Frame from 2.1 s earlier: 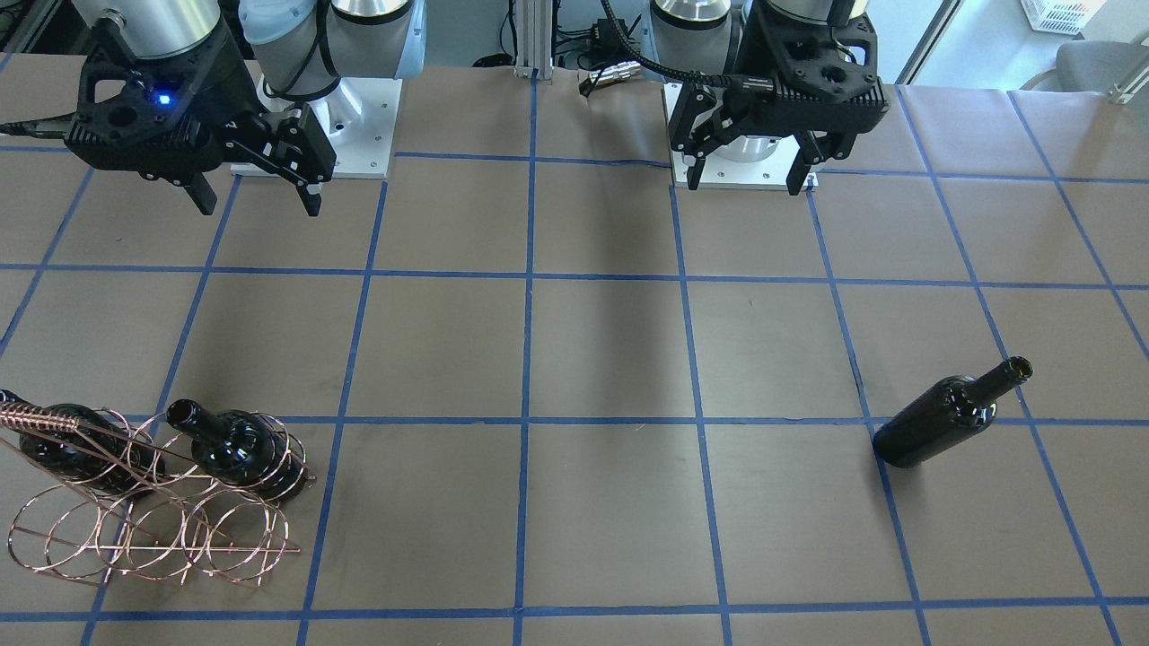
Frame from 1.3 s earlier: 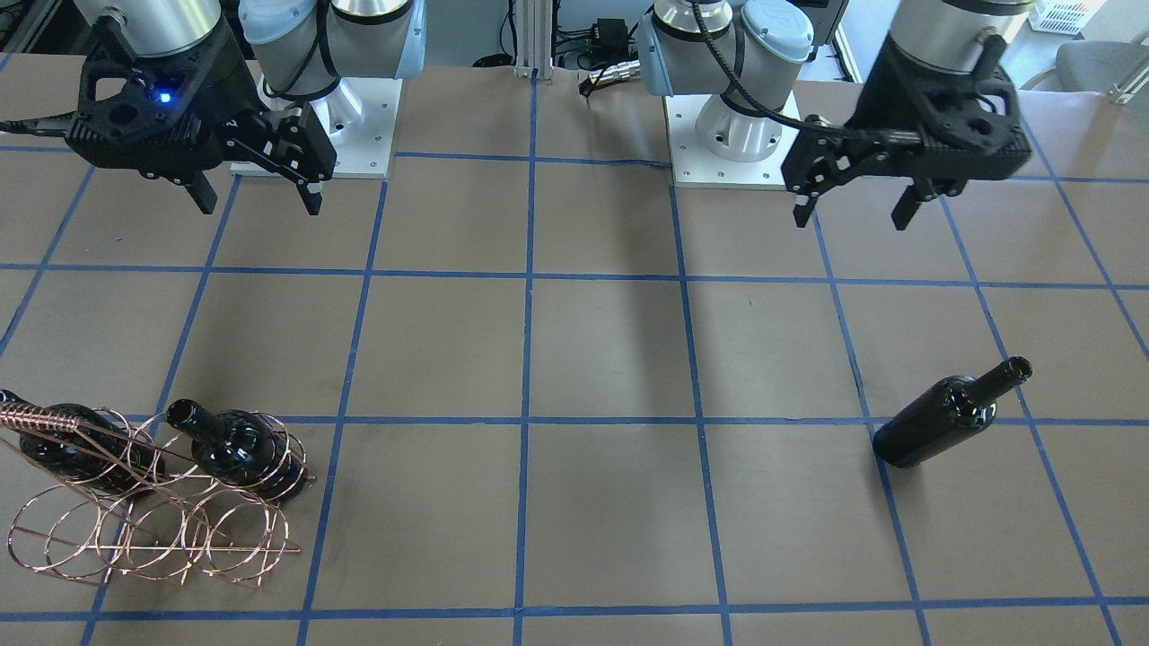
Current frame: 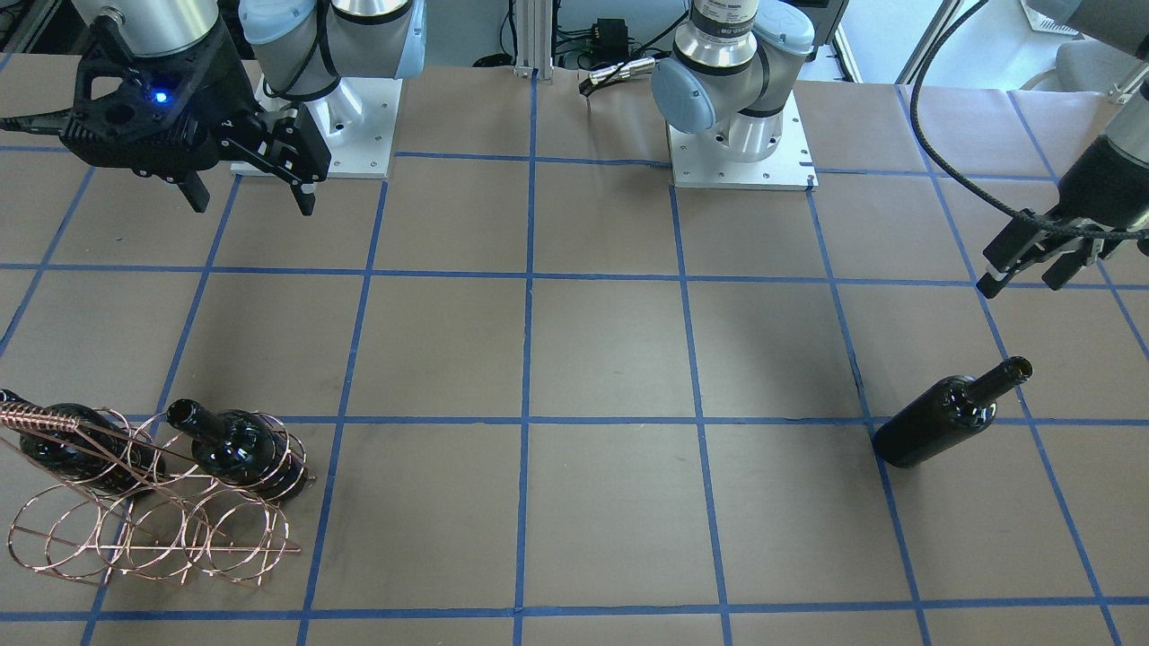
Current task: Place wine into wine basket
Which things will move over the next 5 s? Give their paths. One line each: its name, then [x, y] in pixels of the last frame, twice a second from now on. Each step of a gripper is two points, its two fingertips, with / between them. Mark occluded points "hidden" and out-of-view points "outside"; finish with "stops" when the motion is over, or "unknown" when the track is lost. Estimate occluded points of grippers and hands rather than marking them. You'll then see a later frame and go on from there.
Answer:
dark wine bottle: [944, 415] [944, 415] [944, 415] [944, 415] [944, 415] [941, 411] [936, 404] [844, 375] [713, 329] [586, 282] [571, 272]
robot's left gripper: [1045, 286]/[985, 294] [1037, 324]/[975, 326] [1043, 356]/[973, 358] [1044, 375]/[972, 379] [1029, 390]/[976, 392] [1007, 398]/[981, 399] [1003, 390]/[980, 391] [924, 360]/[901, 362] [741, 300]/[719, 308] [614, 241]/[594, 252] [596, 228]/[577, 239]

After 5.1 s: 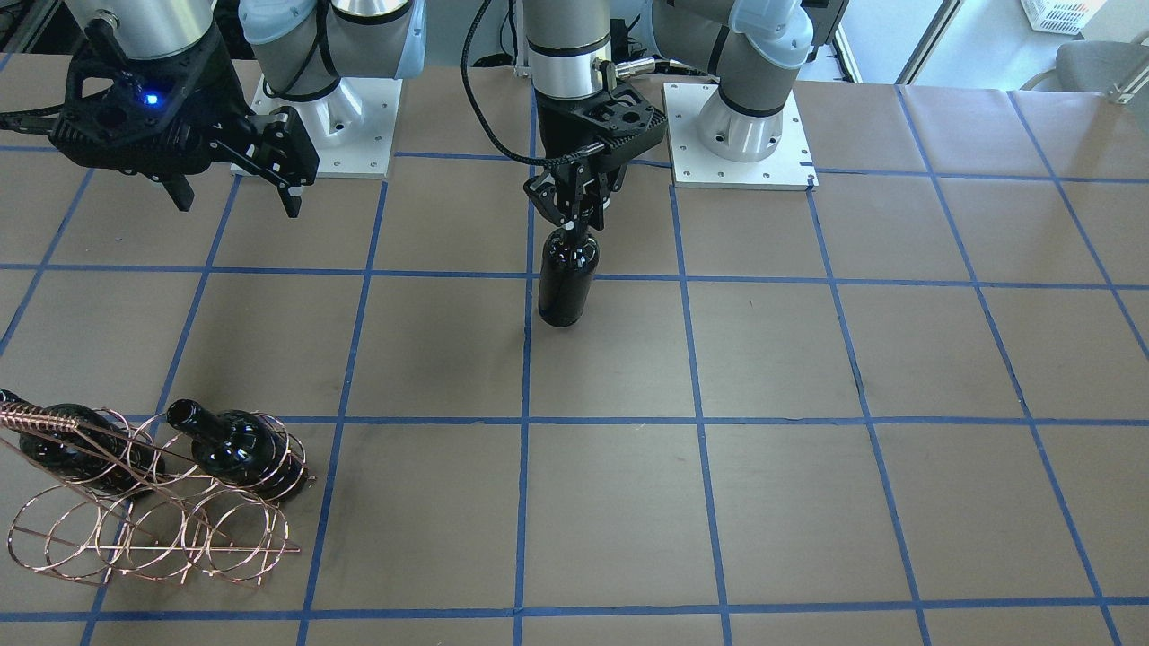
robot's left gripper: [595, 228]/[576, 239] [594, 221]/[576, 233] [587, 219]/[569, 231] [582, 219]/[564, 231] [602, 193]/[561, 222] [622, 182]/[564, 218] [733, 205]/[657, 227] [839, 207]/[752, 210] [832, 200]/[744, 196] [824, 194]/[738, 189] [820, 188]/[734, 183]
robot's right gripper: [292, 212]/[192, 205] [292, 213]/[192, 205] [289, 213]/[189, 205] [285, 212]/[184, 203] [286, 211]/[185, 202] [261, 210]/[157, 196] [267, 207]/[163, 193] [376, 204]/[279, 202] [508, 189]/[420, 188] [579, 203]/[499, 200] [581, 213]/[508, 208]

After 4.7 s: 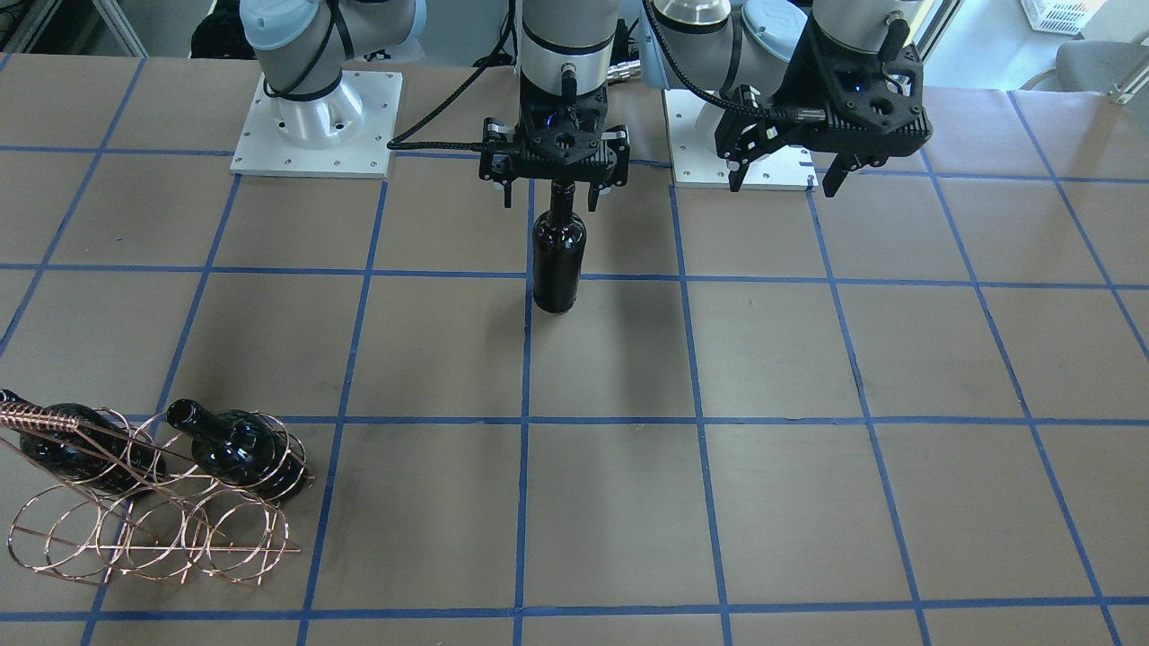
dark wine bottle: [558, 253] [558, 253] [558, 253] [558, 253] [558, 253] [558, 253] [559, 253] [560, 254] [550, 257] [500, 259] [331, 248]
robot's left gripper: [822, 192]/[736, 187] [820, 187]/[735, 182] [820, 178]/[736, 174] [820, 173]/[736, 172] [833, 165]/[749, 171] stops
robot's right gripper: [585, 208]/[508, 204] [578, 214]/[508, 208] [581, 221]/[517, 215] [582, 227]/[529, 222] [586, 223]/[536, 218] [584, 221]/[534, 217] [588, 216]/[541, 211] [574, 212]/[550, 209] [570, 215]/[546, 213] [517, 207]/[488, 205] [360, 177]/[326, 180]

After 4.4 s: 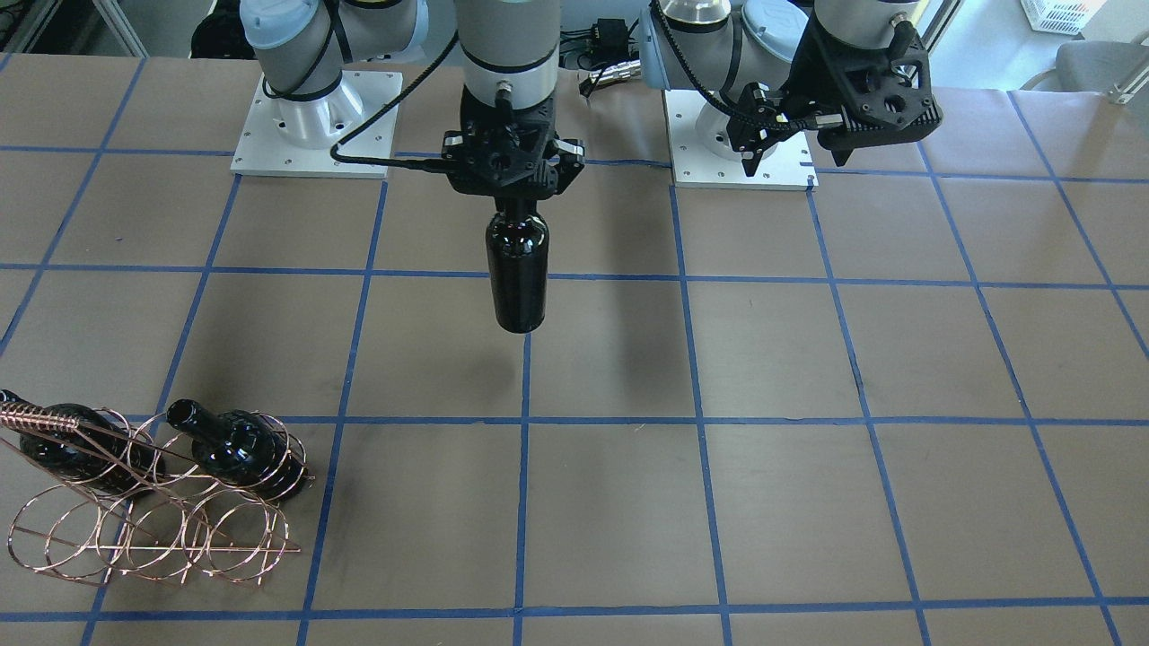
dark wine bottle: [517, 260] [348, 249] [179, 239] [93, 263] [91, 323] [90, 384] [94, 395] [98, 406] [102, 417] [111, 414] [115, 416]
robot's right gripper: [528, 209]/[500, 207] [380, 181]/[347, 183] [150, 150]/[111, 157] [30, 194]/outside [38, 263]/outside [56, 316]/[13, 331] [62, 336]/[20, 352] [65, 346]/[24, 363] [67, 356]/[26, 374] [78, 360]/[39, 378] [77, 345]/[39, 363]

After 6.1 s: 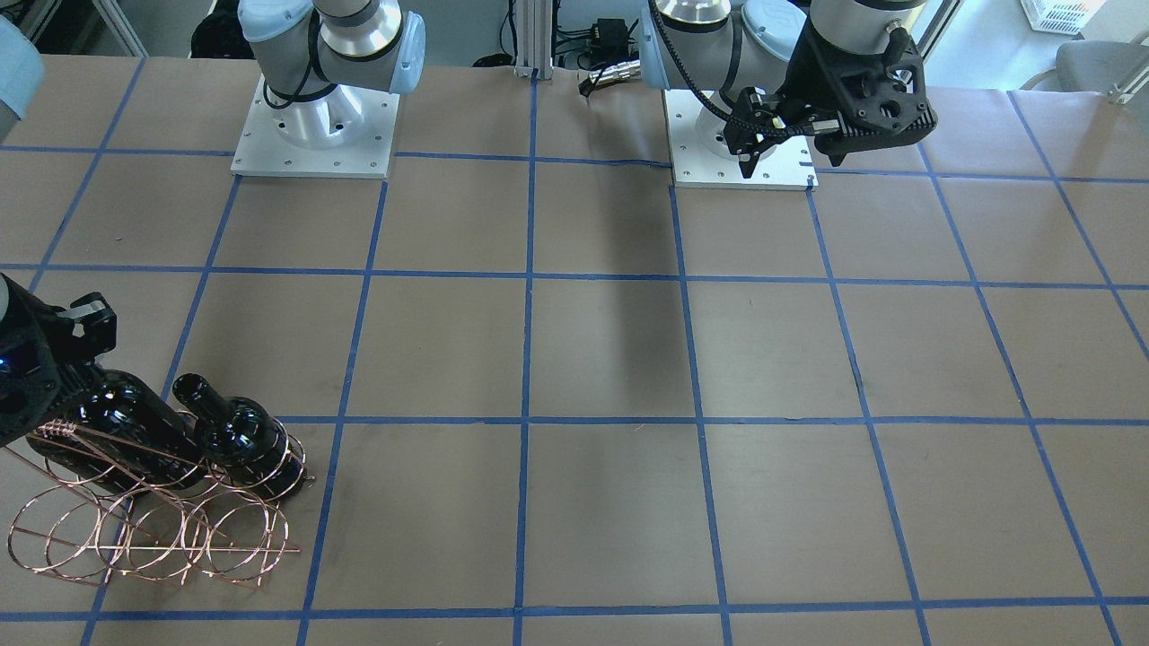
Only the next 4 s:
dark wine bottle: [122, 424] [129, 428] [137, 433] [141, 437] stops
robot's right gripper: [89, 365]/[54, 384] [99, 374]/[64, 393] [107, 381]/[74, 400] [106, 380]/[72, 400] [141, 346]/[47, 394] [136, 264]/[13, 287] [174, 210]/[60, 204] [249, 200]/[148, 186] [322, 210]/[229, 195]

